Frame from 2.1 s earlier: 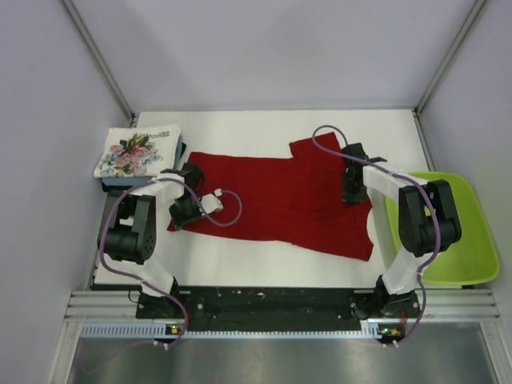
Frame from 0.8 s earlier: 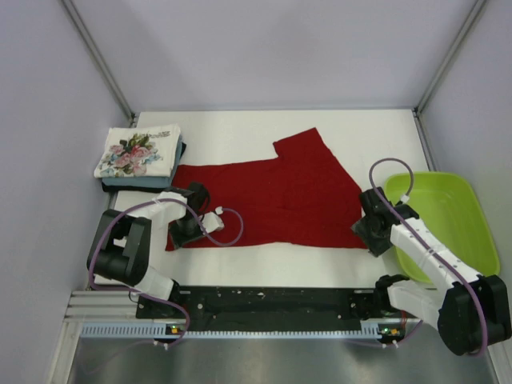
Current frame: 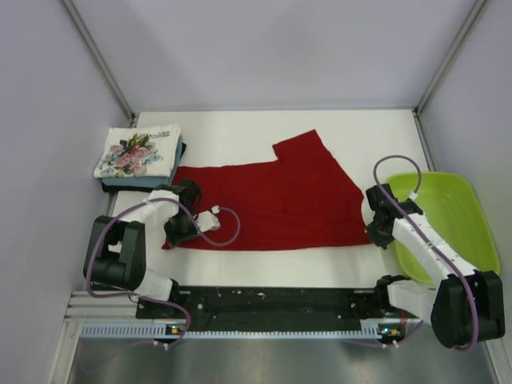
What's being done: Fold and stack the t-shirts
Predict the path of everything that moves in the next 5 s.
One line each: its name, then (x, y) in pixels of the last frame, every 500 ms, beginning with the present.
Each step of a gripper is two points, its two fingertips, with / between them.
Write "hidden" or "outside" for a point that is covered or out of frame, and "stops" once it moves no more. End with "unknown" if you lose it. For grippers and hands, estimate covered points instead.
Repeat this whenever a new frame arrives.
red t-shirt: (272, 201) (272, 210) (272, 219) (272, 222) (272, 222) (272, 222) (272, 222) (272, 226) (271, 235) stops
robot's left gripper: (173, 248)/(173, 248) (171, 267)/(171, 267) (170, 269)/(171, 273) (171, 176)/(182, 191) (182, 170)/(189, 184) (180, 179)/(186, 193) (182, 191)/(182, 191) (179, 194)/(179, 194) (175, 217)/(175, 217) (174, 217)/(174, 217) (170, 221)/(171, 225)
robot's right gripper: (376, 241)/(376, 242) (375, 259)/(376, 260) (376, 264)/(378, 265) (333, 180)/(355, 184) (312, 141)/(330, 141) (305, 147)/(319, 148) (302, 151)/(303, 151) (316, 156)/(317, 156) (335, 207)/(336, 207) (344, 218)/(345, 218) (347, 240)/(348, 240)

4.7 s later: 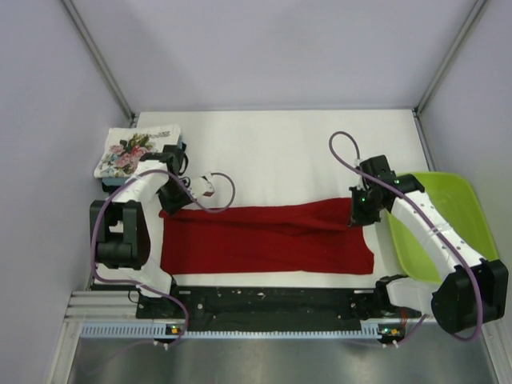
robot's left gripper: (171, 215)/(171, 215) (165, 232)/(166, 240) (221, 198)/(223, 204) (300, 222)/(302, 230) (303, 226)/(307, 232) (306, 229)/(306, 229) (301, 232)/(301, 232) (289, 248)/(289, 248) (290, 229)/(290, 229) (290, 222)/(290, 222) (283, 206)/(288, 211)
robot's right gripper: (349, 225)/(350, 225) (347, 242)/(348, 242) (339, 250)/(350, 253) (341, 254)/(349, 259) (339, 256)/(342, 258) (340, 255)/(341, 255) (336, 258)/(337, 259) (332, 259)/(333, 260) (337, 237)/(337, 238) (336, 228)/(336, 228) (336, 217)/(347, 220)

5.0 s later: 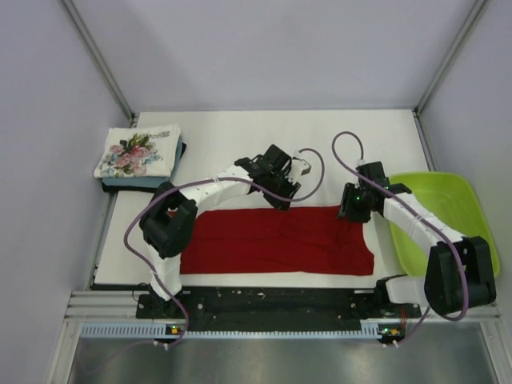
red t-shirt: (270, 240) (270, 240) (269, 238) (266, 229) (268, 218) (272, 206) (281, 201) stops
robot's left gripper: (284, 206)/(288, 210) (291, 233)/(291, 233) (280, 216)/(282, 221) (201, 212)/(205, 215) (192, 230)/(196, 234) (195, 235)/(199, 239) (224, 265)/(225, 271) (237, 239)/(235, 260) (233, 259)/(226, 278) (233, 260)/(225, 278) (231, 265)/(231, 265)
robot's right gripper: (337, 217)/(347, 219) (335, 240)/(335, 240) (347, 212)/(348, 213) (344, 200)/(345, 200) (317, 130)/(318, 130) (342, 149)/(343, 150) (325, 131)/(326, 132) (305, 122)/(318, 111) (288, 260)/(284, 236) (302, 296)/(290, 278) (292, 288)/(291, 287)

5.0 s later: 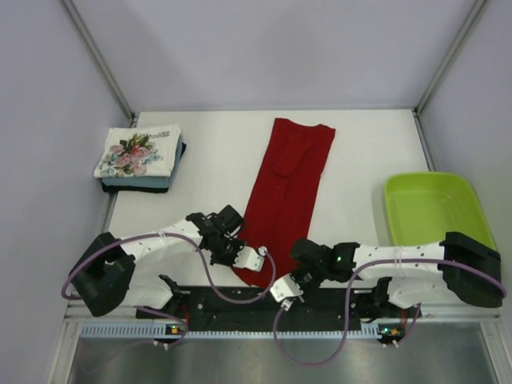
red t-shirt: (284, 202) (288, 190) (289, 176) (290, 174) (290, 174) (290, 174) (290, 174) (292, 175) (289, 190) (289, 208) (293, 208)
robot's left gripper: (231, 265)/(231, 265) (244, 229)/(244, 229) (259, 177)/(259, 177) (257, 175)/(258, 176) (246, 133)/(254, 142) (251, 184)/(251, 200) (251, 202)/(248, 218) (248, 211)/(248, 211) (237, 222)/(237, 222) (245, 206)/(245, 206) (272, 171)/(272, 171)
robot's right gripper: (292, 288)/(291, 287) (298, 242)/(298, 241) (313, 193)/(313, 193) (313, 183)/(314, 182) (326, 156)/(332, 150) (300, 224)/(304, 197) (304, 232)/(304, 216) (305, 226)/(305, 225) (307, 230)/(307, 229) (317, 223)/(317, 222) (333, 196)/(334, 195)

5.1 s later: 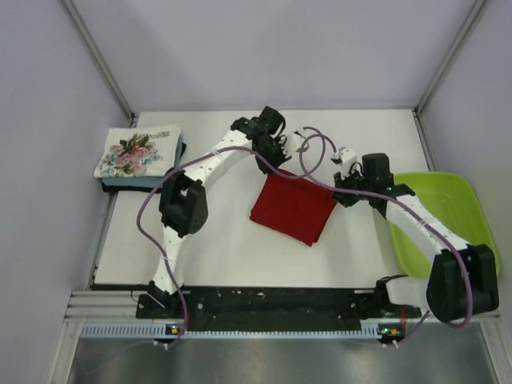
red t-shirt: (294, 207) (297, 202) (301, 199) (299, 198) (293, 194) (292, 194) (296, 196) (302, 200) (302, 200) (297, 200) (247, 189)
robot's left gripper: (272, 172)/(272, 172) (275, 169)/(276, 171) (262, 139)/(270, 147) (268, 197)/(271, 200) (256, 200)/(260, 204) (275, 170)/(277, 171) (269, 170)/(271, 171) (254, 174)/(270, 180) (269, 197)/(281, 196) (274, 197)/(274, 197) (225, 186)/(225, 186)
robot's right gripper: (333, 196)/(334, 195) (334, 190)/(336, 190) (344, 160)/(352, 160) (329, 210)/(335, 213) (324, 183)/(331, 184) (313, 203)/(314, 203) (322, 221)/(323, 221) (329, 197)/(342, 201) (325, 199)/(338, 204) (321, 194)/(344, 201) (331, 191)/(357, 194)

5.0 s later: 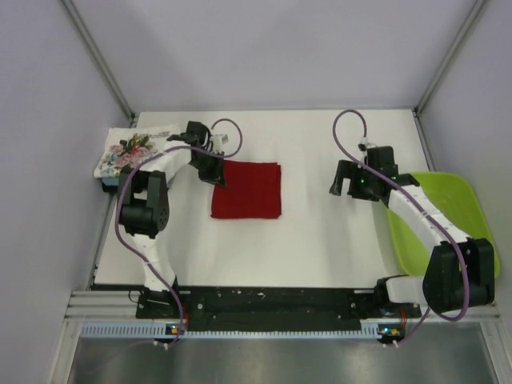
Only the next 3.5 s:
red t-shirt: (247, 190) (193, 170) (166, 159) (142, 148) (144, 153) stops
robot's left gripper: (225, 186)/(225, 186) (177, 156)/(177, 156) (145, 136)/(145, 136) (123, 127)/(123, 127) (96, 131)/(107, 138) (146, 132)/(162, 142) (194, 182)/(214, 197) (197, 187)/(219, 199)
robot's right gripper: (331, 190)/(357, 194) (333, 193)/(360, 196) (335, 194)/(362, 196) (335, 194)/(362, 196) (335, 195)/(363, 196) (336, 195)/(363, 196) (338, 191)/(365, 192) (345, 203)/(372, 205)

